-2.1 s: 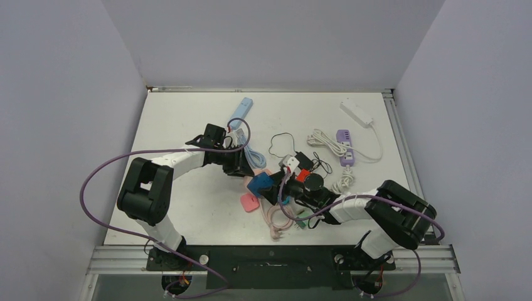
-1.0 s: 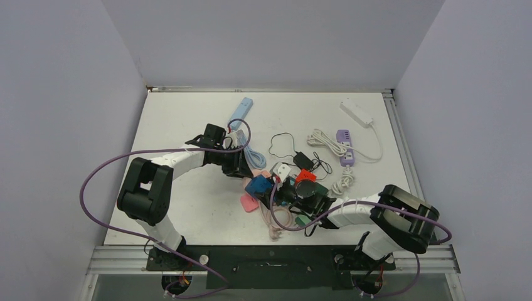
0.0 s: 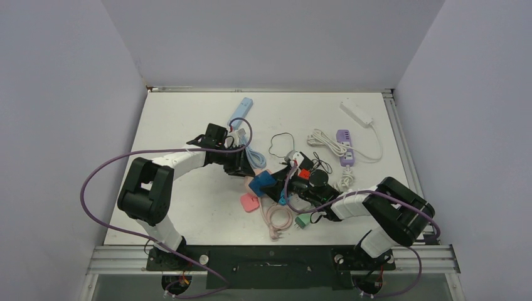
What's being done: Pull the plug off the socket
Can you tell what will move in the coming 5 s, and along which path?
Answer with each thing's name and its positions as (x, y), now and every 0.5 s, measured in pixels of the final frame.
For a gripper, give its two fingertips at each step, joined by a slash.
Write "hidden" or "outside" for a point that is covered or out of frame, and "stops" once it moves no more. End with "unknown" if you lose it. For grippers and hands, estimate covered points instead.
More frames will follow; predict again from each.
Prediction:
round pink socket: (256, 183) (255, 184) (251, 180) (245, 174) (245, 174) (247, 175) (253, 182) stops
dark blue cube adapter: (263, 183) (265, 179) (273, 170) (277, 169) stops
bright blue square adapter: (283, 198) (282, 197) (278, 194) (274, 191) (274, 191) (274, 191) (274, 196) stops
robot's left gripper: (250, 176)/(254, 175) (249, 175)/(253, 175) (244, 169)/(248, 169) (239, 166)/(243, 165) (239, 164)/(243, 164) (242, 164)/(246, 164) (247, 173)/(251, 173) stops
robot's right gripper: (261, 186)/(269, 176) (260, 186)/(270, 174) (273, 171)/(286, 162) (271, 172)/(283, 164) (276, 170)/(289, 164) (273, 170)/(289, 162) (269, 175)/(280, 164) (266, 177)/(273, 168) (260, 182)/(267, 173) stops

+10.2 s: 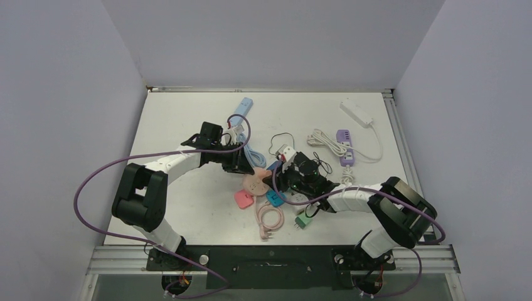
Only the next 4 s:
round pink socket: (256, 183) (255, 182) (254, 182) (253, 181) (247, 178) (239, 173) (233, 170) stops
small peach plug: (265, 175) (267, 174) (268, 172) (269, 171) (268, 170) (263, 170) (259, 172) (255, 175) (253, 177)
robot's left gripper: (249, 172)/(253, 172) (249, 172)/(253, 171) (248, 173)/(252, 173) (247, 171)/(251, 171) (243, 169)/(247, 169) (227, 159)/(231, 158) (225, 162)/(229, 160) (210, 165)/(227, 160) (183, 139)/(206, 136)
robot's right gripper: (264, 178)/(269, 173) (265, 178)/(269, 173) (262, 181)/(267, 176) (268, 175)/(272, 171) (267, 176)/(271, 171) (262, 180)/(267, 175) (262, 184)/(274, 171) (269, 175)/(286, 162) (313, 146)/(338, 144)

